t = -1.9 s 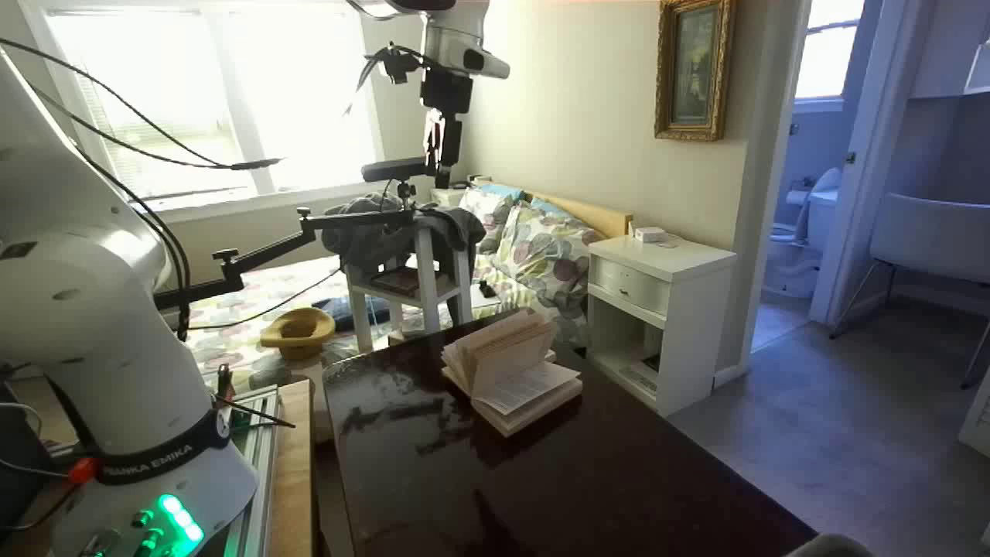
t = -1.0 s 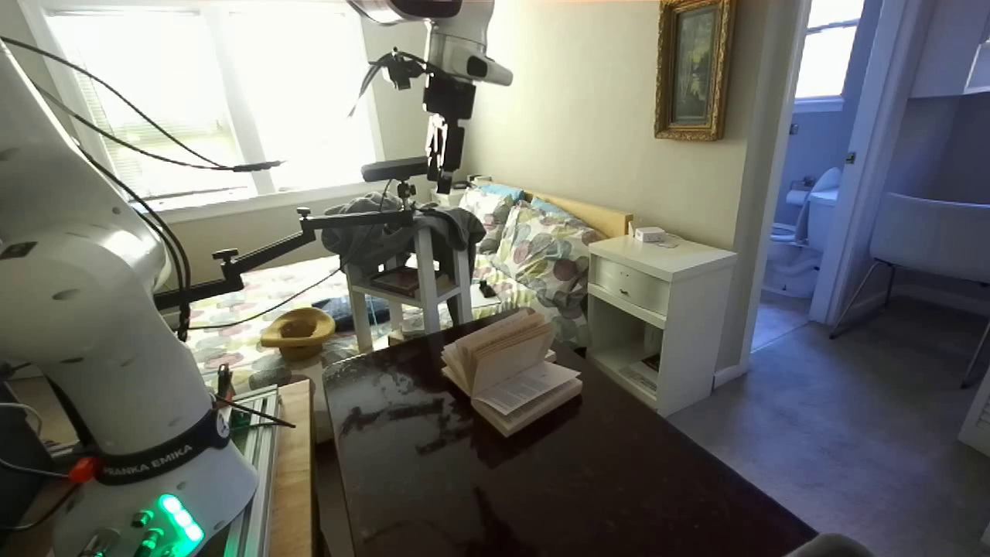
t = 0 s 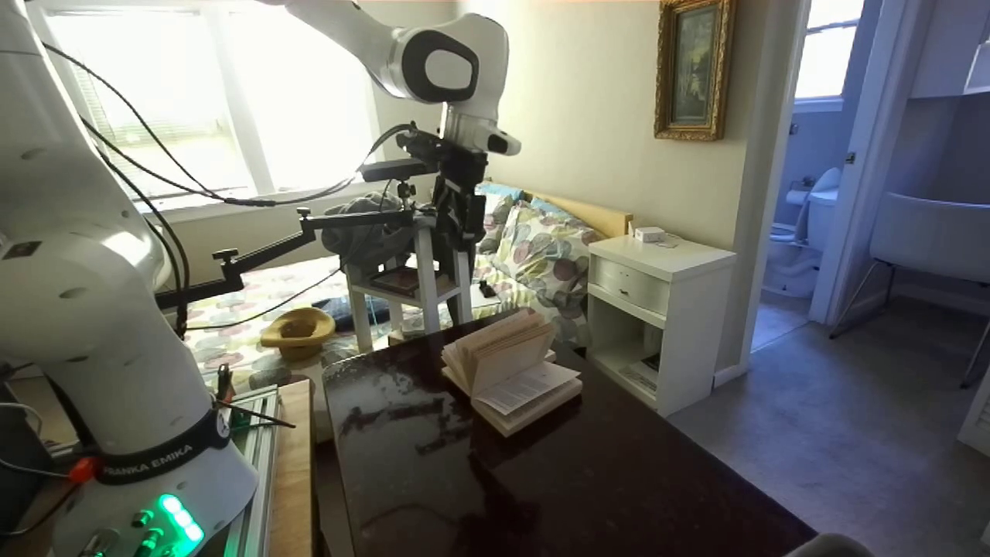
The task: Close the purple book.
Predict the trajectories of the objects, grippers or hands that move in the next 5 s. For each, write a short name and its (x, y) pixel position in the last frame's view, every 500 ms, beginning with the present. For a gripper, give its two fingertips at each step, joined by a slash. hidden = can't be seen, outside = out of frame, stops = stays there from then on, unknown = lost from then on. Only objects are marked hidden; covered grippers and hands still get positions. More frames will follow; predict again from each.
gripper: (464, 250)/(444, 234) (450, 270)/(429, 253) (451, 271)/(429, 255) (454, 288)/(433, 270) (466, 296)/(442, 281) (481, 301)/(450, 293) (490, 310)/(460, 302) (498, 327)/(470, 316) (508, 348)/(481, 334) (512, 358)/(485, 342) (509, 361)/(483, 344)

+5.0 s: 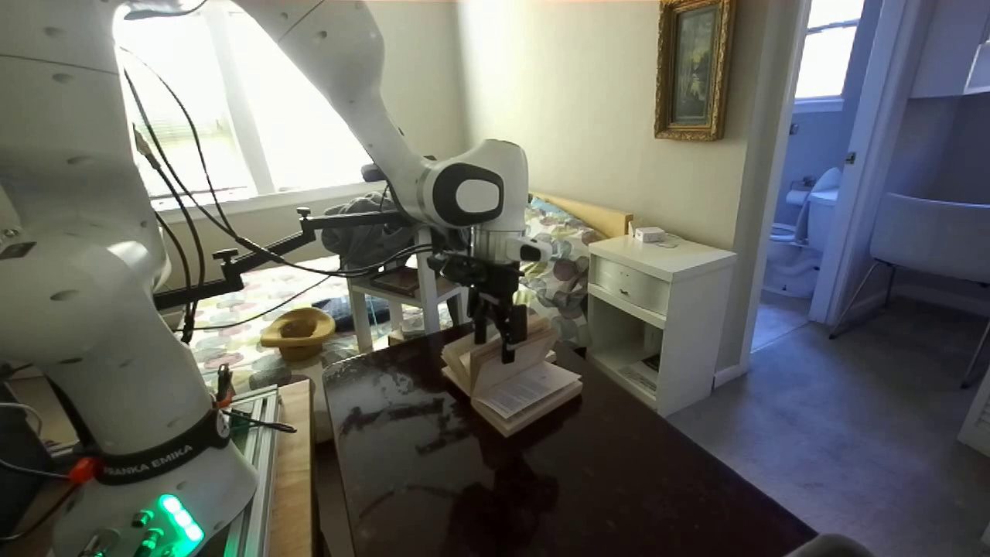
gripper: (509, 361)/(483, 344) (509, 355)/(484, 338) (500, 337)/(479, 317) (490, 332)/(470, 309) (482, 343)/(462, 320) (477, 355)/(457, 331) (494, 324)/(473, 302) (518, 315)/(497, 294) (525, 343)/(506, 317) (519, 365)/(504, 331) (522, 369)/(504, 332)

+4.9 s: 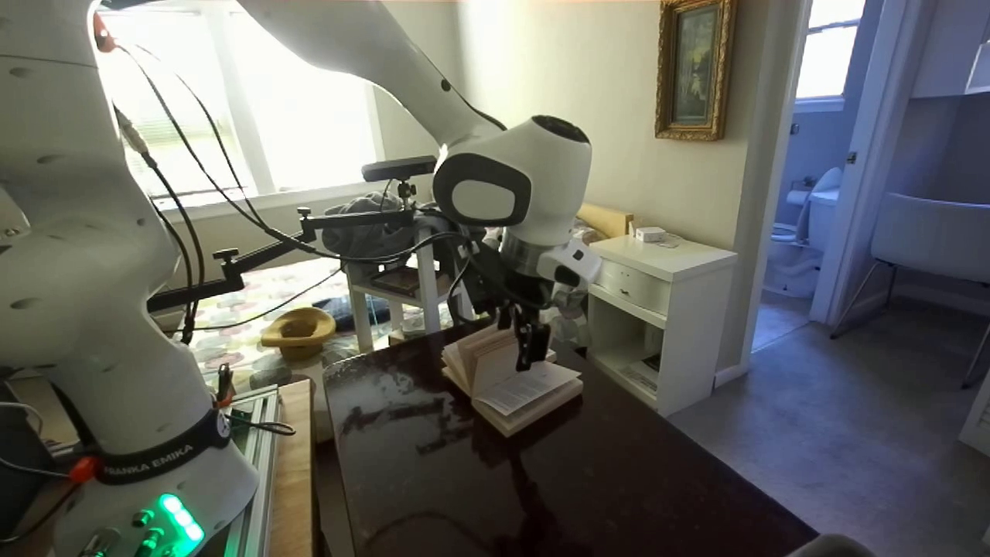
gripper: (522, 370)/(505, 332) (523, 382)/(506, 342) (533, 403)/(509, 359) (534, 406)/(506, 364) (533, 405)/(504, 365) (530, 372)/(499, 336) (508, 346)/(479, 313) (497, 344)/(471, 313) (498, 368)/(471, 342) (501, 360)/(474, 335) (519, 331)/(489, 308)

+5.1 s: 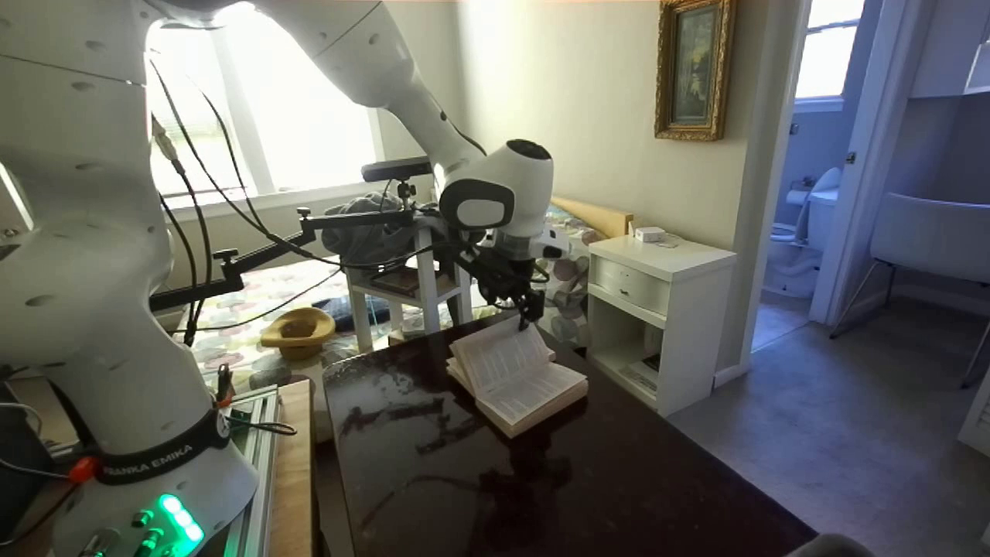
purple paperback book: (517, 378) (515, 375) (515, 374) (515, 374) (515, 374) (515, 374) (515, 374) (512, 371) (510, 367) (507, 363) (503, 357)
gripper: (523, 329)/(493, 305) (558, 330)/(528, 305) (565, 358)/(541, 328) (551, 386)/(532, 350) (545, 400)/(524, 356) (541, 422)/(515, 377) (536, 422)/(511, 378) (536, 410)/(513, 366) (541, 396)/(518, 353) (535, 375)/(510, 333) (524, 357)/(499, 317)

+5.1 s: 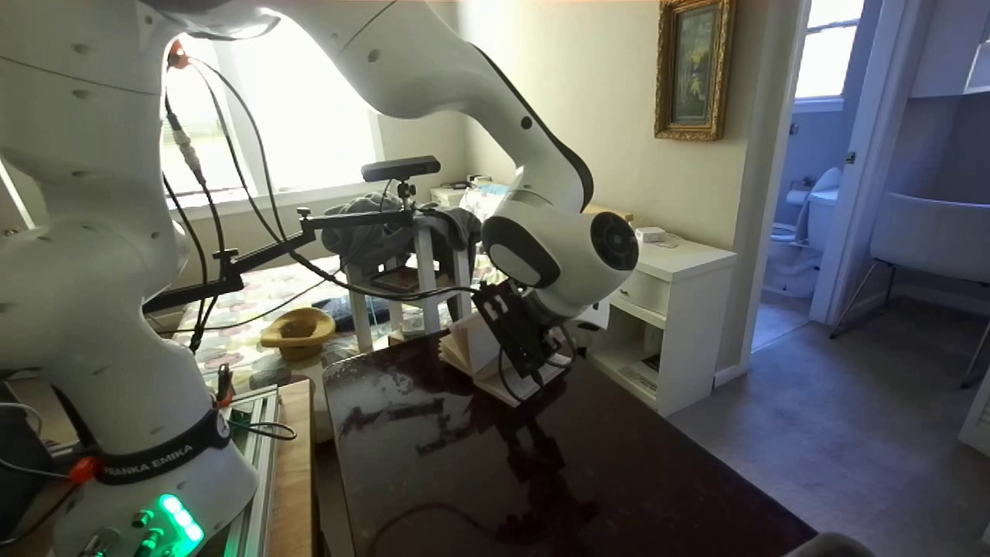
gripper: (522, 356)/(497, 316) (512, 347)/(487, 310) (512, 339)/(485, 303) (505, 330)/(477, 296) (493, 326)/(463, 296) (487, 331)/(455, 305) (478, 334)/(445, 311) (485, 344)/(449, 326) (489, 348)/(453, 332) stops

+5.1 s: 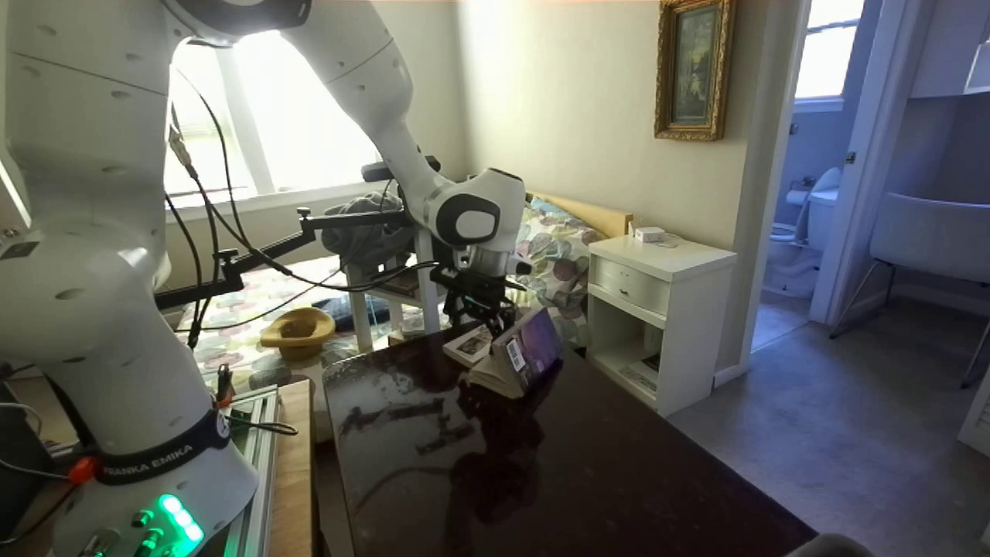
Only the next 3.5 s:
gripper: (492, 352)/(457, 336) (501, 347)/(466, 330) (494, 313)/(460, 294) (507, 301)/(474, 283) (510, 312)/(488, 300) (523, 307)/(489, 289) (513, 297)/(480, 279) (503, 292)/(471, 274)

